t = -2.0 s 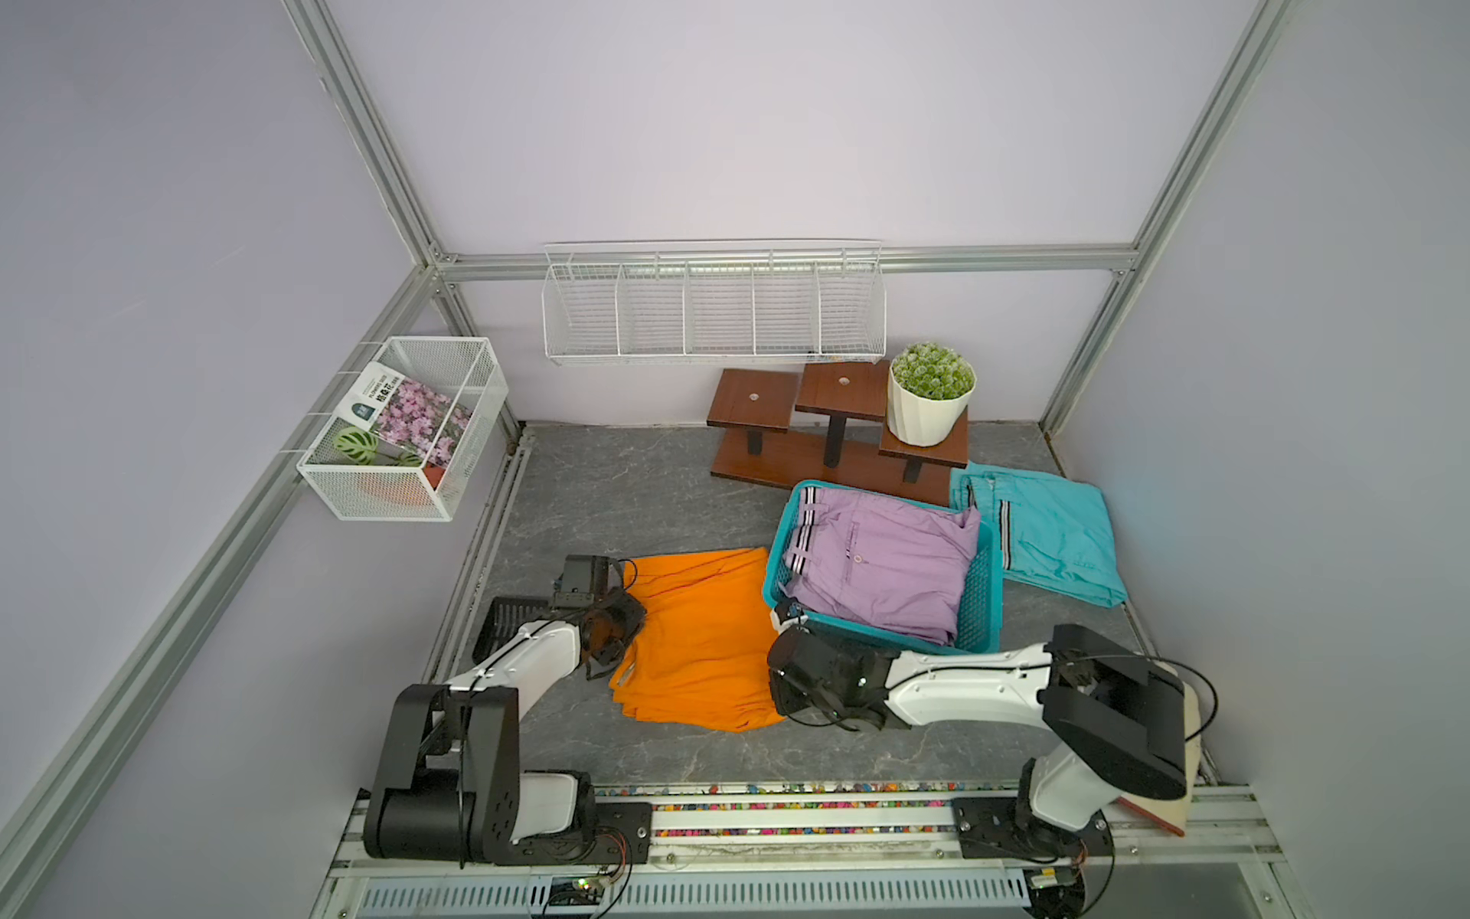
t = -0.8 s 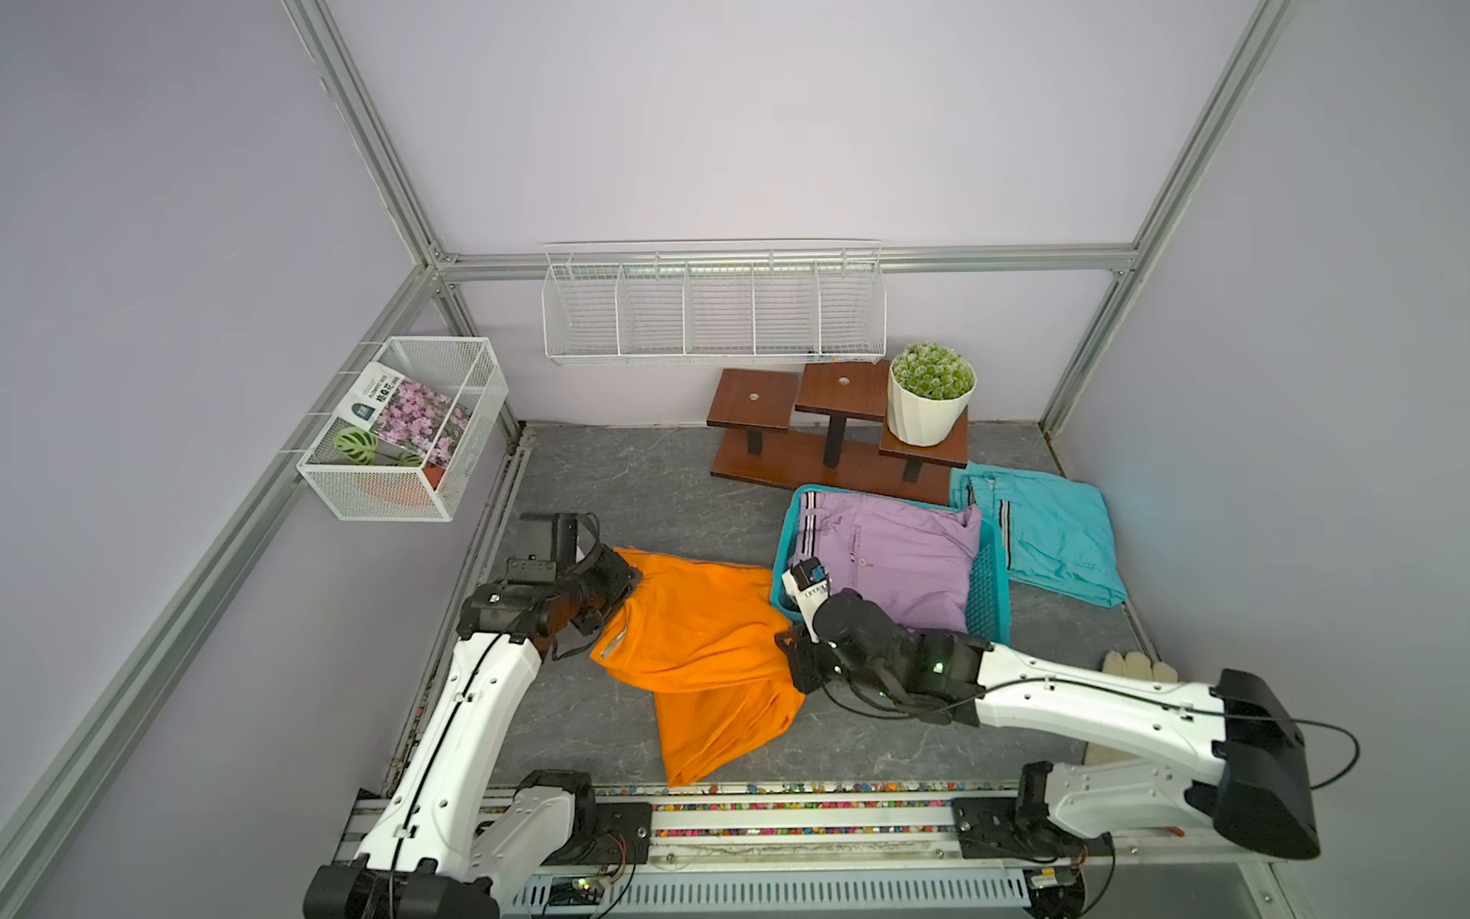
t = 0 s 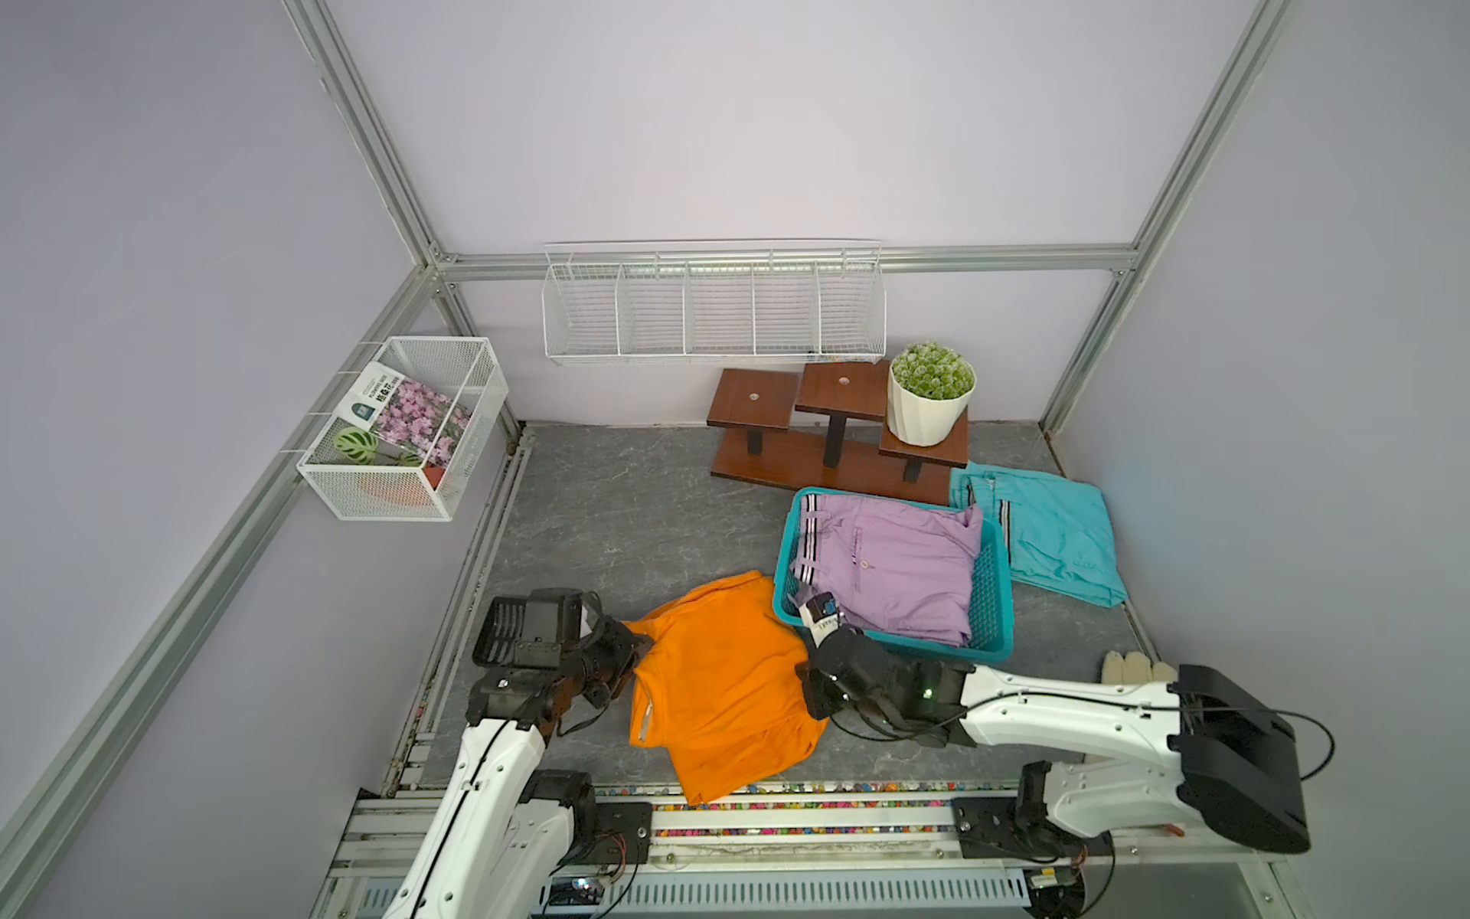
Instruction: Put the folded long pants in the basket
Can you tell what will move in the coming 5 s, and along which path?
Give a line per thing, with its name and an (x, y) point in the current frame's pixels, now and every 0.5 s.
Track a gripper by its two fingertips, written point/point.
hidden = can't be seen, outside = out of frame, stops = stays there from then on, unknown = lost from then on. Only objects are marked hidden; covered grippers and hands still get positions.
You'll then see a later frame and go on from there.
orange folded pants: (726, 682) (730, 680) (732, 677) (724, 672) (712, 662) (736, 615) (849, 543) (888, 555) (895, 559) (880, 560) (804, 551)
teal plastic basket: (896, 574) (896, 574) (896, 574) (896, 574) (896, 574) (896, 574) (896, 574) (896, 574) (896, 574) (884, 574) (811, 567)
purple folded pants: (889, 567) (889, 567) (889, 567) (889, 567) (889, 567) (889, 567) (889, 567) (889, 567) (889, 567) (877, 567) (804, 561)
robot's left gripper: (645, 653)/(649, 645) (653, 690)/(662, 673) (650, 710)/(674, 670) (665, 679)/(667, 675) (651, 652)/(656, 644) (651, 602)/(657, 593) (775, 504)/(783, 499) (831, 516)/(838, 511) (835, 520)/(843, 515) (824, 545)/(832, 540) (738, 547)/(744, 542)
robot's right gripper: (795, 667)/(799, 666) (804, 661)/(808, 660) (805, 655)/(809, 654) (797, 653)/(801, 652) (774, 642)/(777, 640) (775, 619)/(778, 618) (930, 572)/(933, 572) (977, 592)/(980, 594) (980, 599)/(983, 601) (973, 603)/(975, 606) (884, 583)/(887, 584)

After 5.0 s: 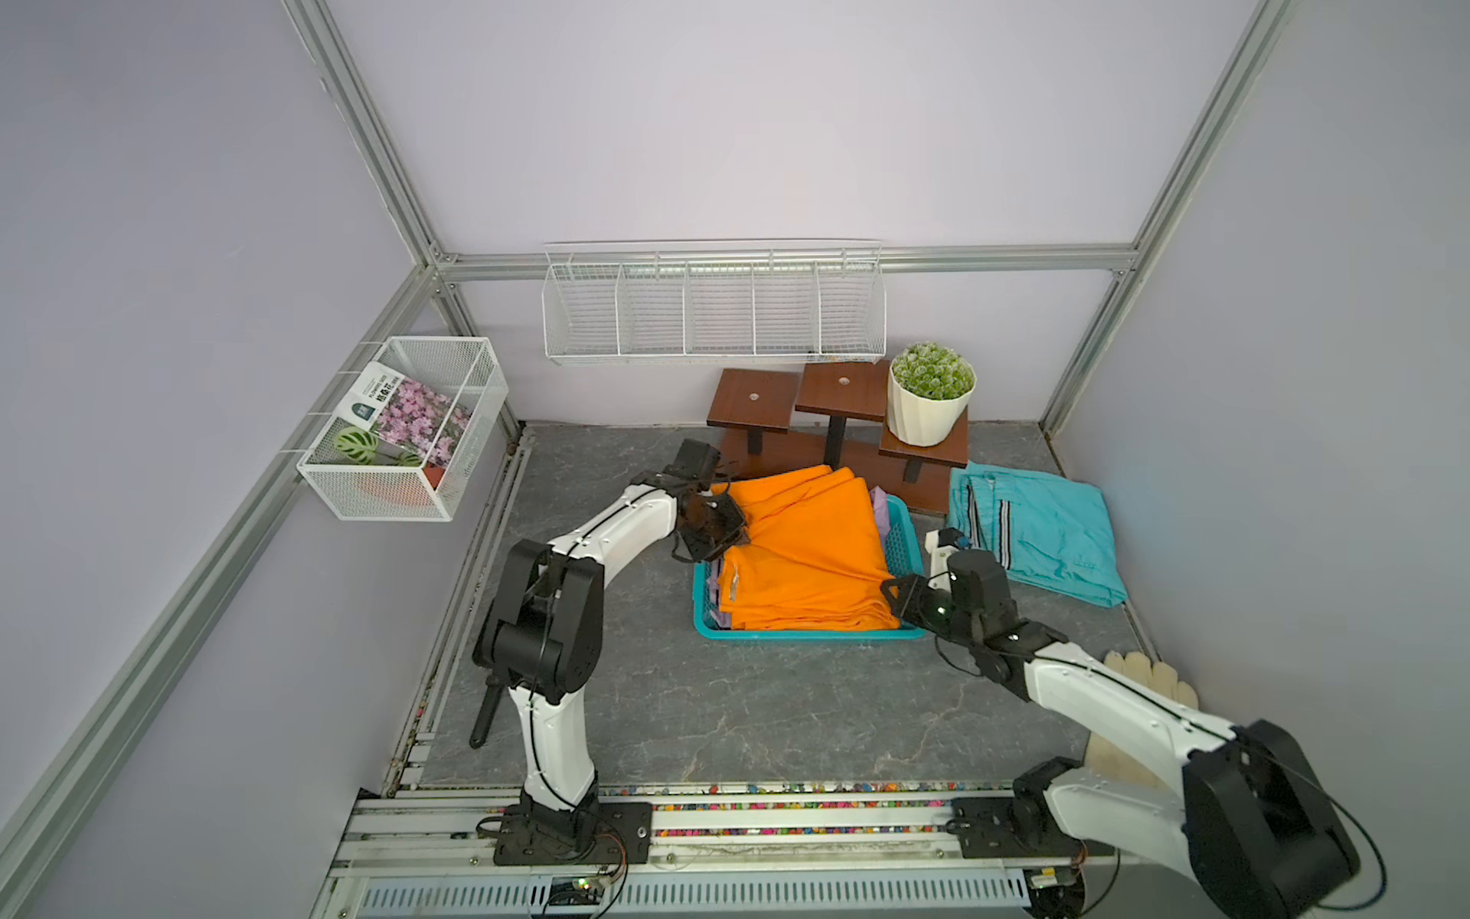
orange folded pants: (804, 551) (762, 548) (735, 542) (730, 540) (730, 540) (730, 540) (730, 540) (730, 540) (730, 540) (728, 540) (713, 540)
turquoise folded pants: (1036, 531) (1036, 531) (1036, 531) (1036, 531) (1036, 531) (1036, 531) (1036, 531) (1036, 531) (1036, 531) (1032, 544) (999, 585)
teal plastic basket: (811, 567) (765, 562) (735, 554) (733, 552) (735, 554) (735, 554) (735, 554) (735, 554) (735, 554) (732, 556) (715, 565)
purple folded pants: (804, 561) (760, 555) (735, 549) (733, 547) (733, 547) (733, 547) (733, 547) (733, 547) (733, 547) (730, 548) (720, 556)
robot's left gripper: (738, 547)/(744, 542) (687, 547)/(694, 541) (679, 534)/(686, 529) (641, 514)/(677, 485) (762, 500)/(813, 485) (896, 513)/(941, 504) (913, 531)/(953, 520) (938, 535)/(970, 523) (955, 556)/(975, 548) (961, 588)/(962, 588) (929, 642)/(930, 641)
robot's right gripper: (885, 583)/(887, 584) (831, 570)/(834, 571) (804, 577)/(807, 577) (814, 573)/(854, 577) (960, 559)/(1009, 578) (1030, 577)/(1088, 611) (1039, 581)/(1096, 616) (1034, 582)/(1090, 615) stops

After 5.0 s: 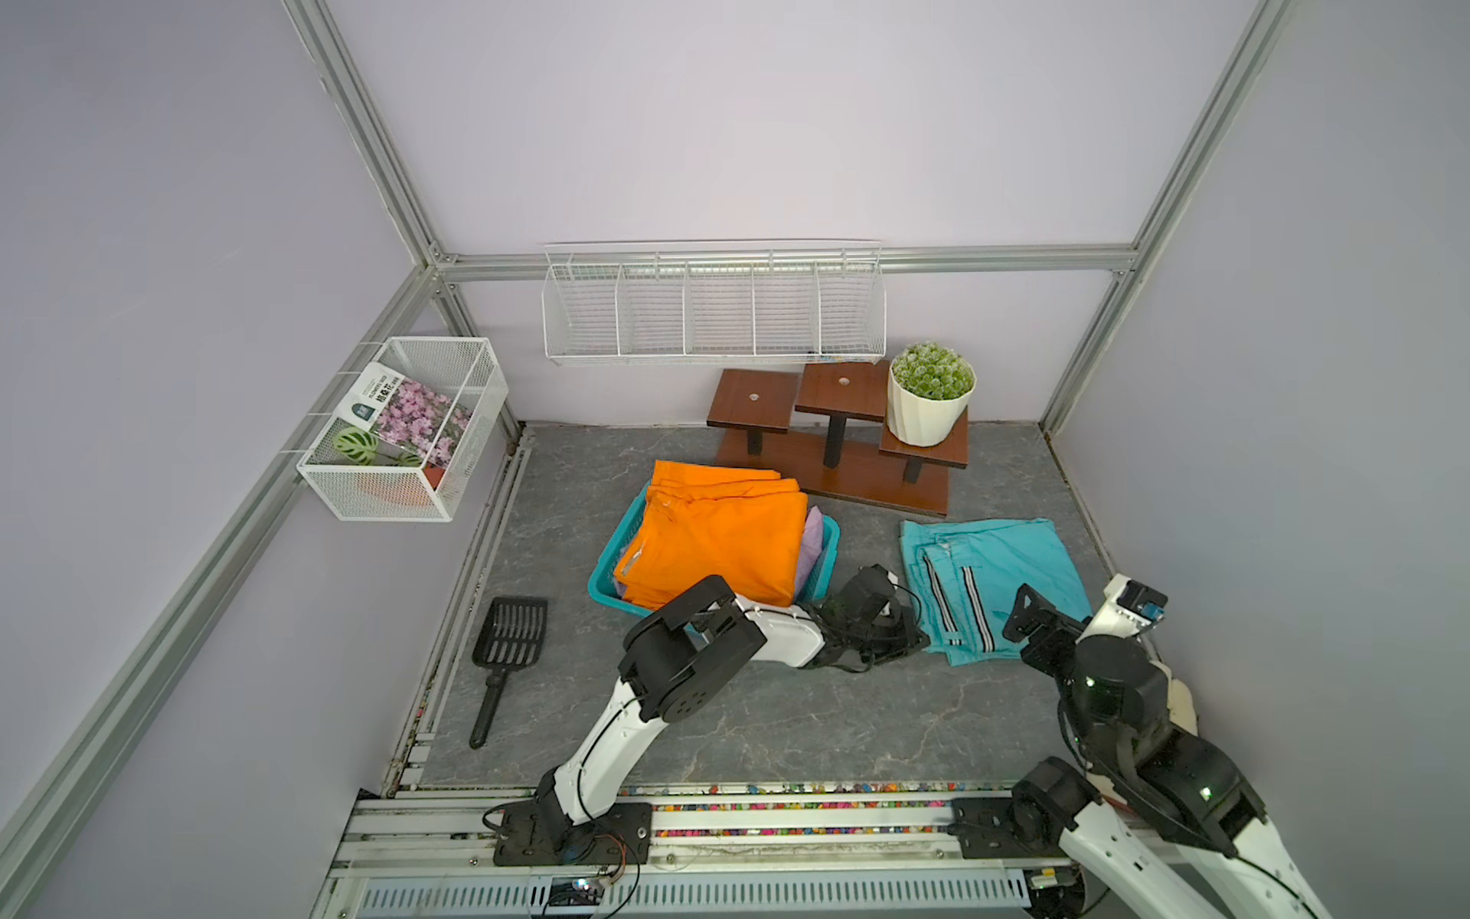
orange folded pants: (712, 540) (697, 537) (664, 535) stops
turquoise folded pants: (997, 588) (959, 593) (937, 593) (934, 593) (930, 591) (926, 590) (926, 588) (926, 586) (907, 571) (829, 527) (678, 517)
teal plastic basket: (714, 565) (697, 568) (666, 561) stops
purple folded pants: (719, 556) (702, 559) (671, 551) (671, 551) (669, 551) (666, 551) (666, 551) (666, 551) (666, 551) (666, 551) hidden
robot's left gripper: (927, 644)/(928, 643) (877, 625)/(878, 625) (841, 599)/(842, 599) (826, 599)/(838, 596) (831, 552)/(862, 542) (825, 556)/(853, 548) (826, 567)/(865, 554) (861, 561)/(861, 561) (852, 546)/(854, 546) (768, 483)/(770, 482) (606, 501)/(609, 499)
robot's right gripper: (1025, 588)/(1082, 620) (998, 581)/(1051, 616) (996, 593)/(1044, 633) (981, 606)/(1019, 645) (978, 602)/(1010, 634) (982, 608)/(995, 620) (983, 610)/(988, 615) (981, 608)/(986, 613) (961, 576)/(966, 580) (879, 544)/(884, 545) (738, 518)/(743, 518)

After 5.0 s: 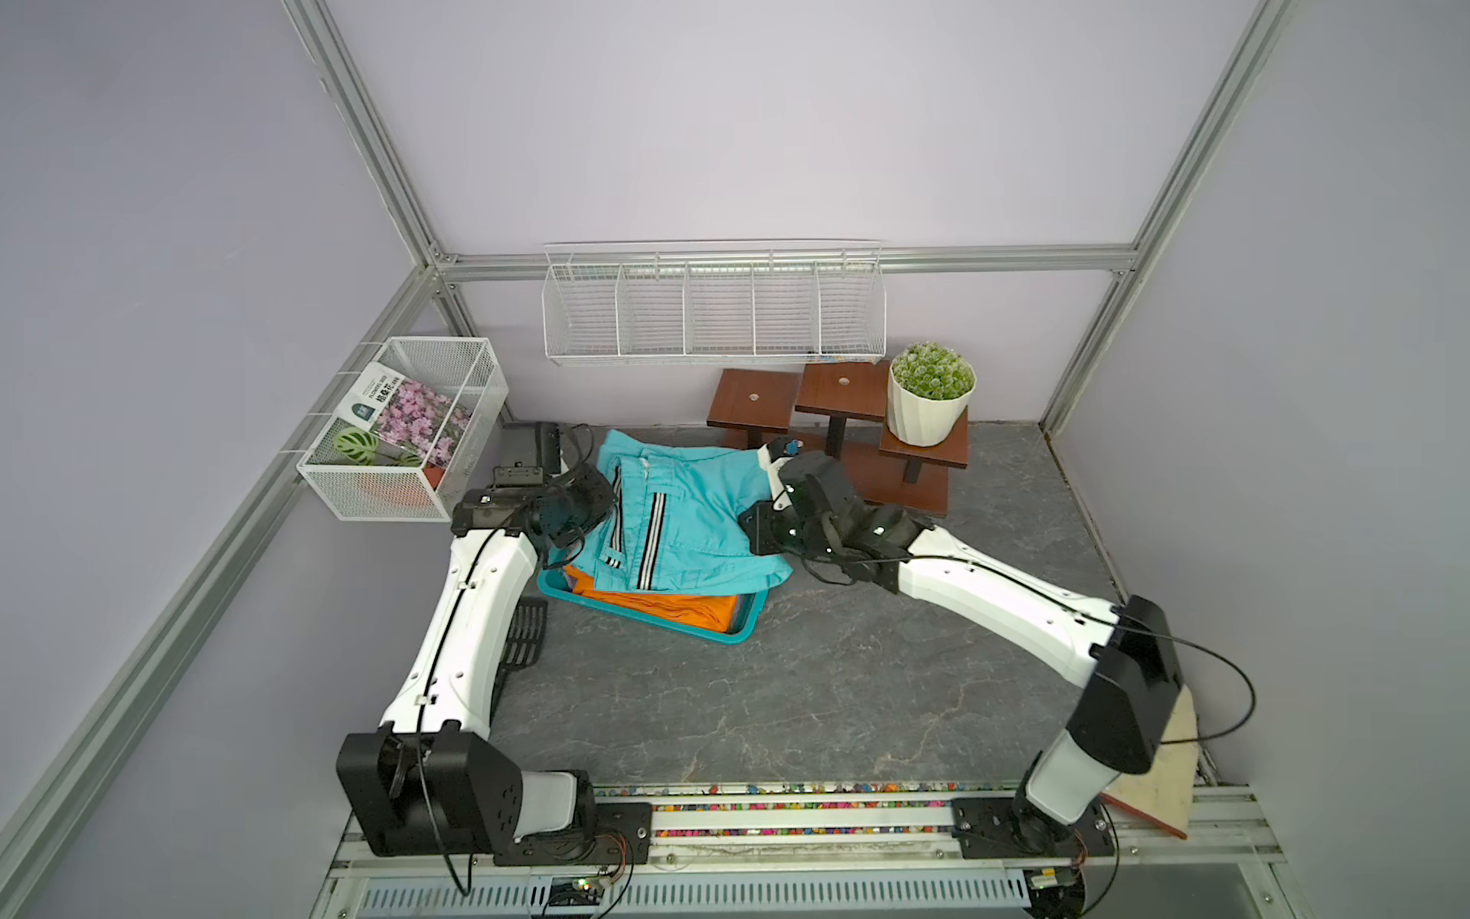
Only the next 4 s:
turquoise folded pants: (678, 517) (661, 535) (659, 533) (656, 538) (656, 540) (657, 540) (658, 539) (663, 535) (668, 531)
robot's left gripper: (607, 501)/(609, 499) (594, 532)/(596, 530) (595, 515)/(597, 513) (600, 516)/(602, 514) (536, 513)/(578, 469) (485, 629)/(531, 581) (492, 616)/(540, 577) (508, 577)/(561, 548) (531, 557)/(586, 541)
robot's right gripper: (738, 518)/(743, 518) (716, 549)/(721, 548) (704, 551)/(709, 550) (699, 572)/(704, 571) (715, 565)/(771, 552) (925, 524)/(988, 529) (949, 543)/(1007, 547) stops

